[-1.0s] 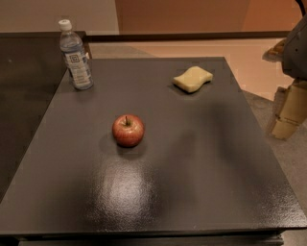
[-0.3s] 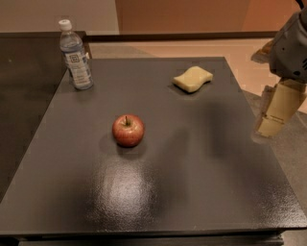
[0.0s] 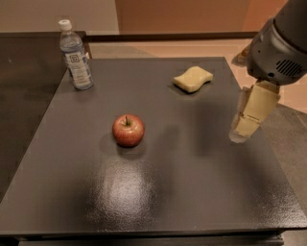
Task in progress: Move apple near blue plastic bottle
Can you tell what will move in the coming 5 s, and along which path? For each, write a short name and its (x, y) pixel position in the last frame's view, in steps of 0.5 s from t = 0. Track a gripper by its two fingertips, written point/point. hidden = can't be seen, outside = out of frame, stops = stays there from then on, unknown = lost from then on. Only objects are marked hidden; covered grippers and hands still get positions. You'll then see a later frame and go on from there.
red apple: (128, 131) (128, 131) (128, 131) (128, 131) (128, 131) (128, 131) (129, 128) (128, 120) (124, 104) (118, 91) (110, 86)
robot gripper with tan fingers: (236, 139)/(234, 62) (204, 144)/(203, 68) (176, 149)/(175, 74) (152, 154)/(150, 82) (138, 159)/(135, 91) (129, 161)/(126, 100) (125, 152)/(125, 105) (122, 137)/(125, 103) (118, 120)/(123, 90) (110, 104)/(118, 78) (100, 98)/(110, 74)

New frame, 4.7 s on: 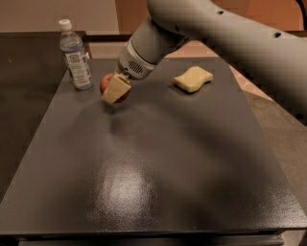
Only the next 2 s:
red apple: (115, 88) (107, 85) (104, 85) (101, 87) (99, 89)
robot gripper with tan fingers: (106, 101)/(114, 75) (98, 97)/(107, 73) (94, 97)/(104, 73) (92, 99)/(101, 75) (90, 100)/(99, 77)

